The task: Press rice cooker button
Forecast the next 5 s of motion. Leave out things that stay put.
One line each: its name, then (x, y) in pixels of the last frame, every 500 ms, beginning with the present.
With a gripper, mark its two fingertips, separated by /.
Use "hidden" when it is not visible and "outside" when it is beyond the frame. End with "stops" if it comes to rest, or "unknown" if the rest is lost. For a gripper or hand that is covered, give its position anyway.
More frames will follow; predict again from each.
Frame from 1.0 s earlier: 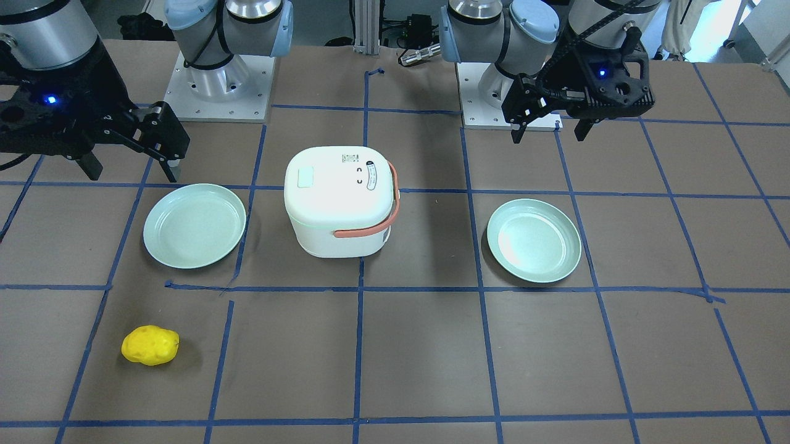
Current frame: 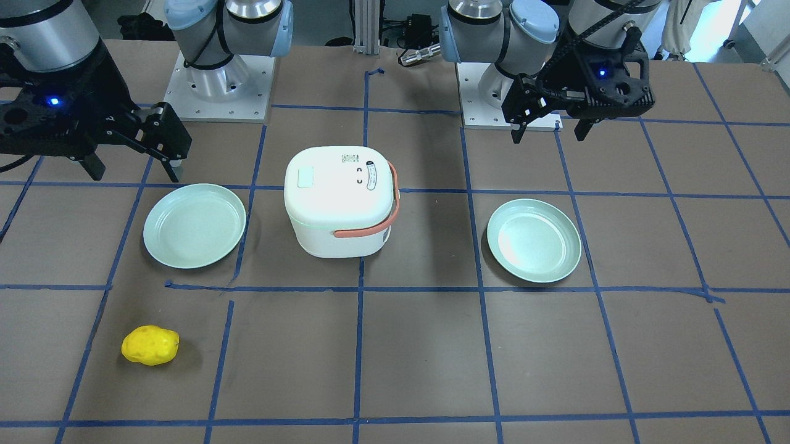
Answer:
white rice cooker lid: (338, 185) (338, 185) (338, 185) (338, 185) (338, 185) (338, 185) (338, 185) (338, 184) (338, 183) (356, 169) (384, 148)
robot's right gripper: (175, 177)/(103, 174) (163, 178)/(127, 177) (169, 168)/(169, 168) (217, 163)/(217, 163) (262, 167)/(262, 167) (293, 178)/(293, 178) (298, 179)/(298, 179) (299, 179)/(299, 179) (297, 180)/(296, 180) (295, 185)/(248, 185) (235, 178)/(170, 177)

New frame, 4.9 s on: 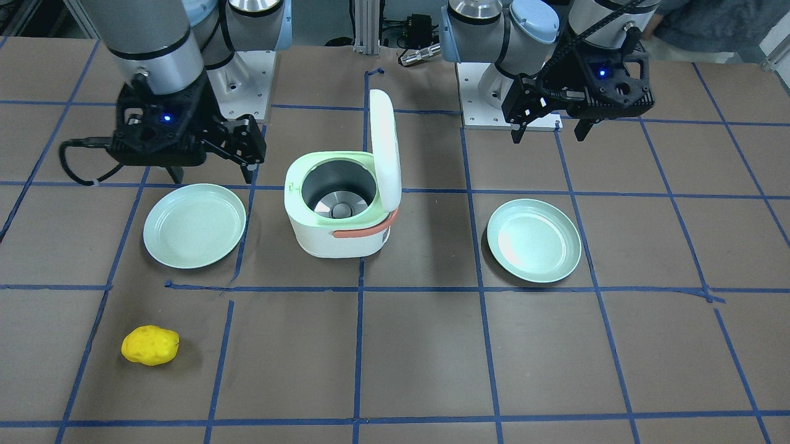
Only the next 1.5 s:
robot's right gripper: (249, 181)/(186, 179) (188, 176)/(119, 172) (176, 175)/(106, 170) (179, 174)/(109, 170)

